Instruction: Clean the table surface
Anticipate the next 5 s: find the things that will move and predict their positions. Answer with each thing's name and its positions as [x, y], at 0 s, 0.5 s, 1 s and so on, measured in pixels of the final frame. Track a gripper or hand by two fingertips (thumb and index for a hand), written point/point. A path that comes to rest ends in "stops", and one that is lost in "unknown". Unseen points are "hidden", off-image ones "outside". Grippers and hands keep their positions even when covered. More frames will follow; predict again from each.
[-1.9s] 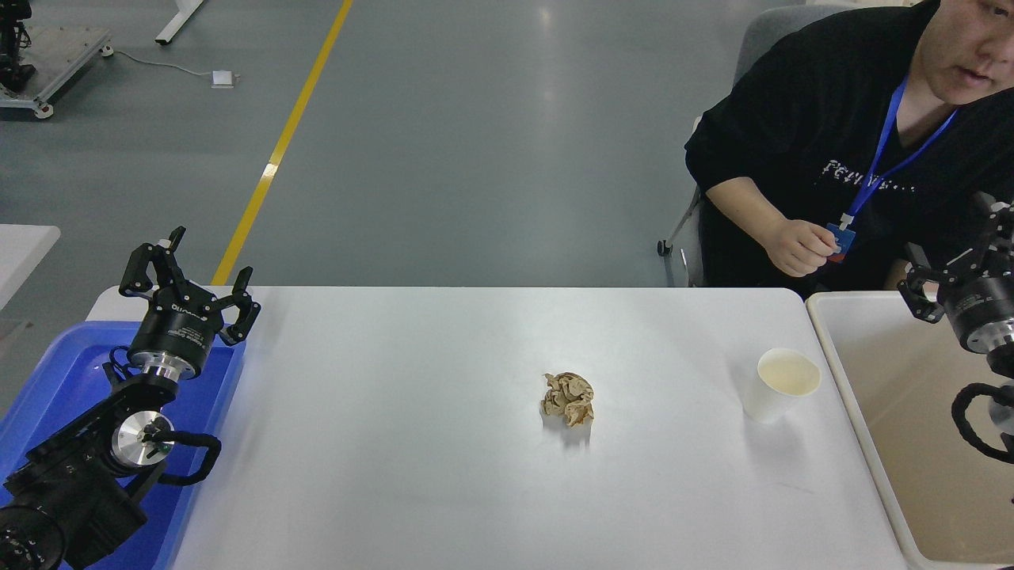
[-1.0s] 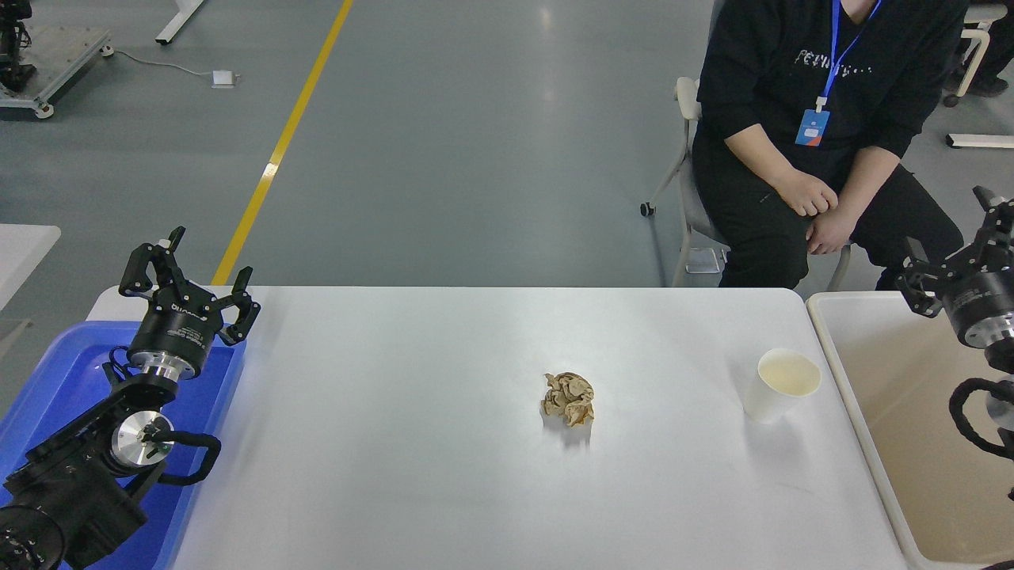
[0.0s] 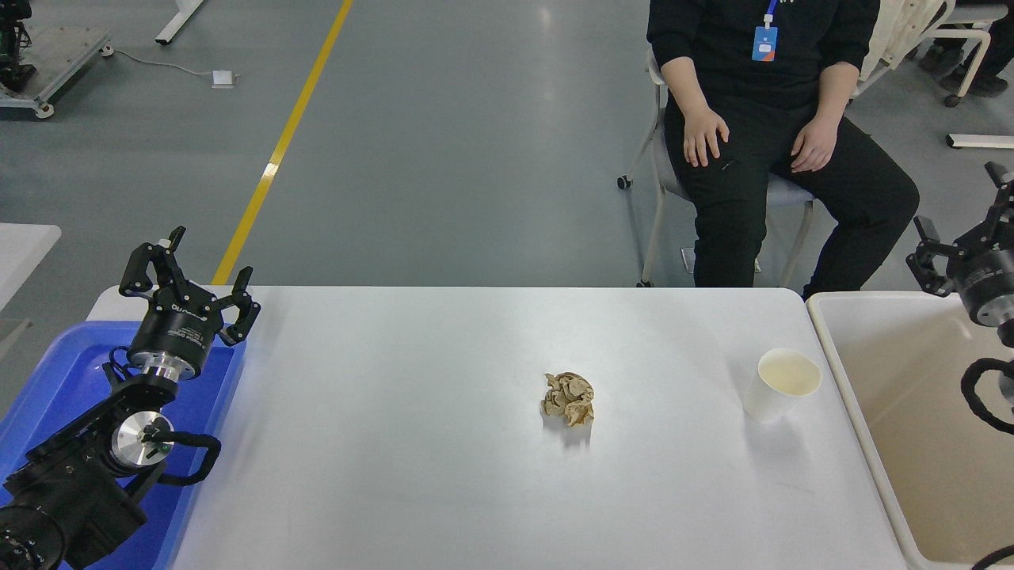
white paper cup: [781, 385] [781, 385] [781, 385] [781, 385] [781, 385] [781, 385] [781, 385] [781, 389] [776, 392] [787, 323] [863, 241]
left hand: [727, 138]/[716, 157] [712, 122]/[702, 140] [726, 99]/[722, 118] [734, 96]/[732, 115] [734, 102]/[732, 119] [735, 108]/[736, 125] [760, 125]/[762, 143] [785, 144]/[788, 162] [786, 149]/[788, 166] [779, 142]/[781, 161] [771, 136]/[773, 154]
right hand: [792, 154]/[794, 169] [772, 133]/[772, 149] [774, 127]/[774, 144] [779, 119]/[781, 135] [781, 117]/[784, 133] [782, 125]/[784, 143] [811, 145]/[812, 163] [841, 163]/[841, 181] [846, 166]/[846, 185] [840, 163]/[840, 181] [832, 158]/[832, 175]
robot's right gripper: [998, 158]/[930, 208] [905, 154]/[903, 212] [856, 188]/[899, 216] [802, 259]/[854, 260] [785, 334]/[836, 323] [771, 365]/[819, 349] [774, 377]/[814, 363] [790, 383]/[790, 383] [786, 389]/[786, 389] [772, 335]/[772, 335] [876, 226]/[876, 226]

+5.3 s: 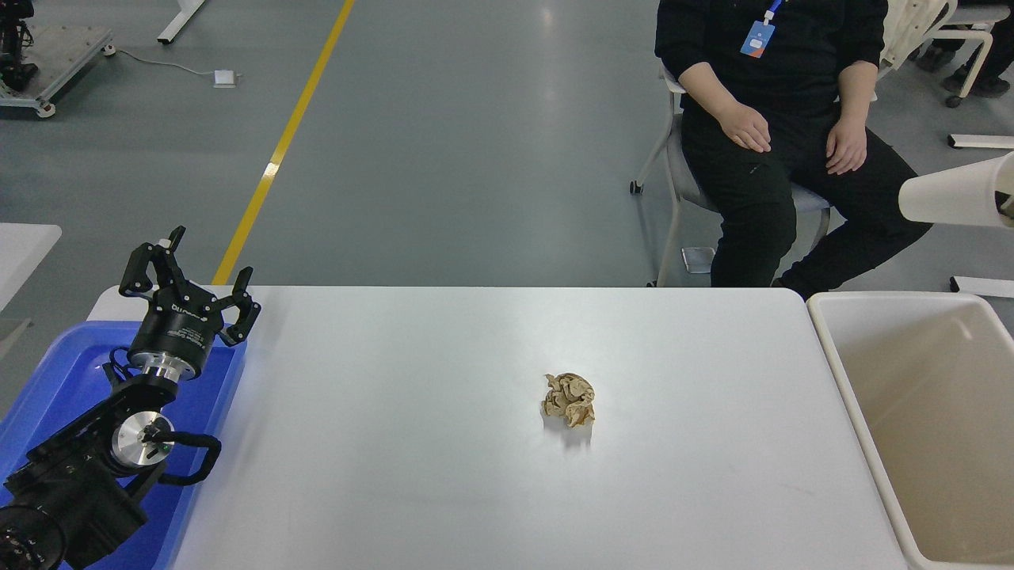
white paper cup: [960, 193] hidden [1011, 337] [979, 377] [954, 414] [936, 443] hidden hidden hidden hidden hidden
robot's right gripper: [981, 198]/[981, 198] outside outside [992, 386]/[992, 386] [978, 402]/[990, 410] [980, 393]/outside outside outside outside [940, 116]/[887, 181] [895, 192]/[848, 249]

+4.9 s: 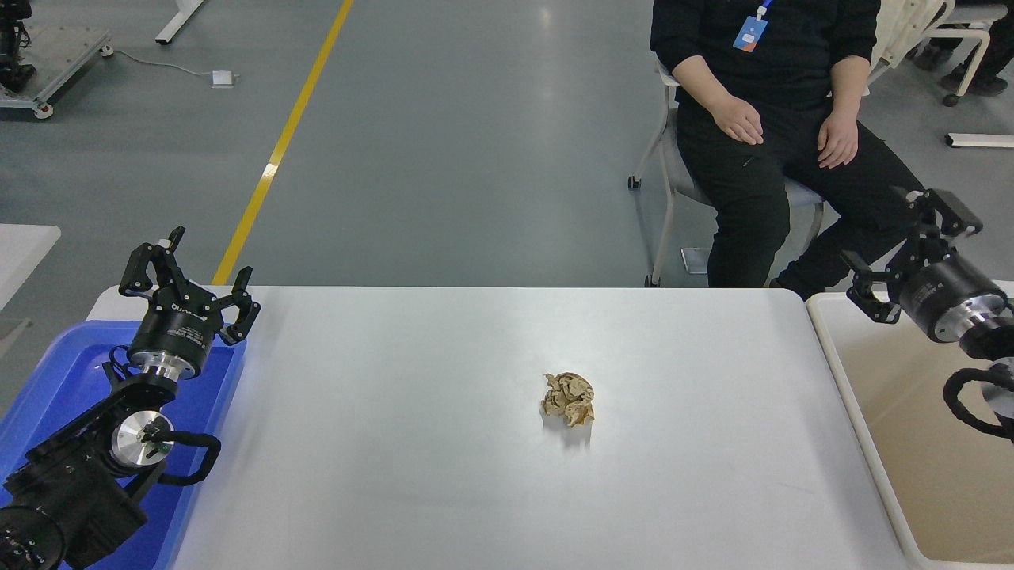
robot's right gripper: [896, 186]/[850, 244] [897, 204]/[845, 256] [927, 180]/[877, 234] [902, 126]/[871, 189] [763, 140]/[786, 187] [633, 226]/[679, 236] [555, 335]/[602, 322] [547, 381]/[592, 362] [543, 386]/[588, 366] [548, 395]/[593, 377] [549, 404]/[595, 386]

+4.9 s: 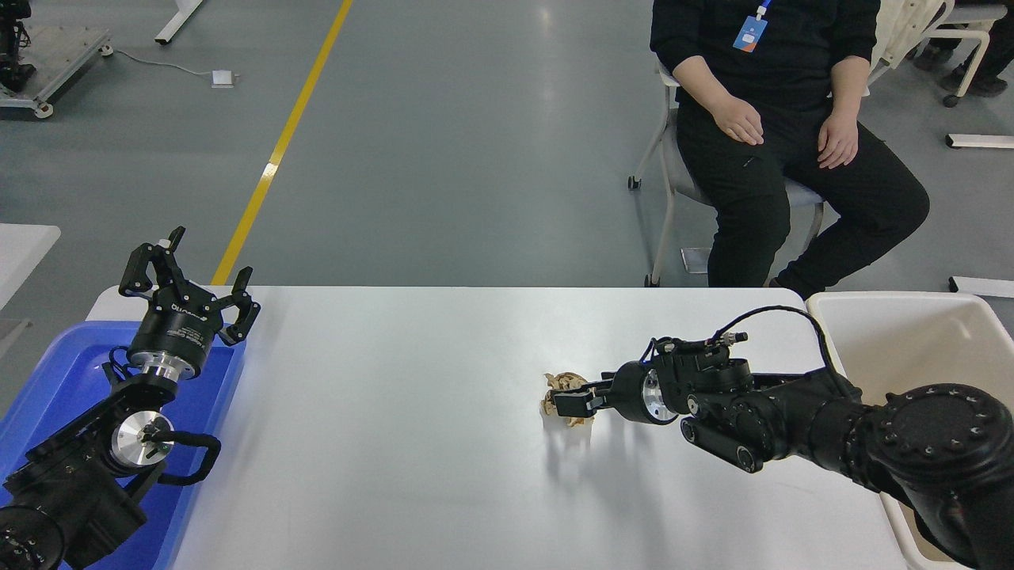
crumpled brown paper ball: [567, 399] [567, 399] [567, 398] [563, 401] [557, 394] [551, 337] [637, 237] [780, 184] [944, 221] hidden [1002, 364]
robot's right gripper: [548, 400]/[594, 382] [550, 410]/[594, 392] [551, 403]/[591, 387] [561, 411]/[561, 411] [565, 415]/[565, 415] [540, 366]/[540, 366] [622, 246]/[622, 246] [734, 182]/[734, 182] [934, 225]/[934, 225] outside [1002, 368]/[1002, 368]

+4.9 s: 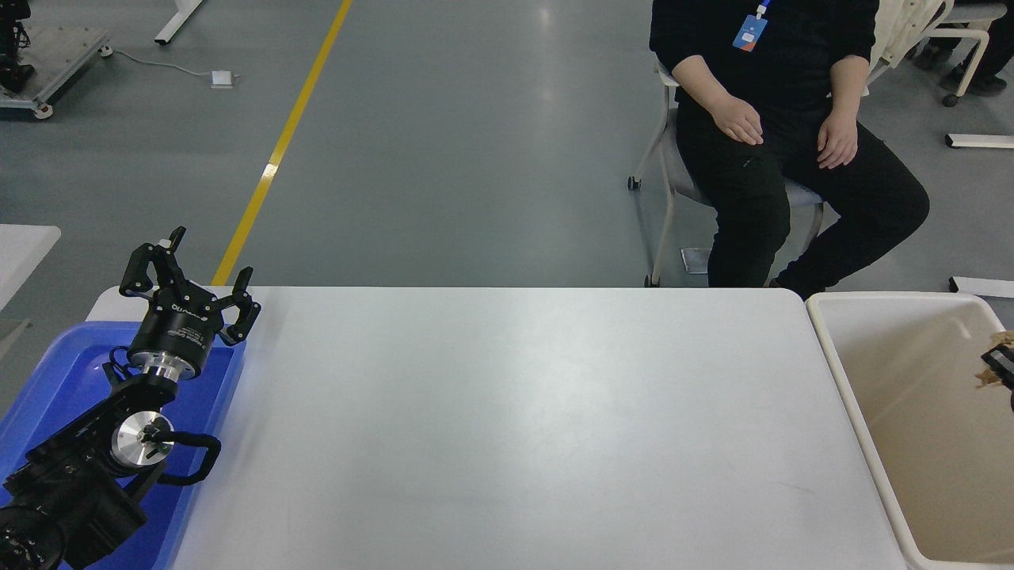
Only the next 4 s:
crumpled brown paper ball: [1006, 359] [983, 388] [967, 398] [959, 404] hidden hidden hidden hidden hidden
left hand: [760, 125]/[762, 144] [760, 125]/[762, 144] [760, 125]/[762, 144] [760, 125]/[761, 143] [761, 123]/[762, 141] [764, 126]/[759, 146] [765, 138]/[747, 165] [776, 159]/[750, 189] [781, 184]/[754, 214]
right hand: [819, 149]/[821, 166] [819, 149]/[821, 166] [819, 149]/[821, 166] [819, 149]/[820, 166] [817, 148]/[819, 165] [807, 149]/[809, 167] [790, 159]/[794, 182] [794, 184]/[805, 212] [800, 209]/[813, 234]
robot's right gripper: [1012, 360]/[1012, 360] [971, 393]/[971, 393] [947, 410]/[950, 413] [936, 379]/[986, 426] [1001, 279]/outside outside outside/[994, 59] [932, 96]/[868, 153] [880, 150]/[823, 200]

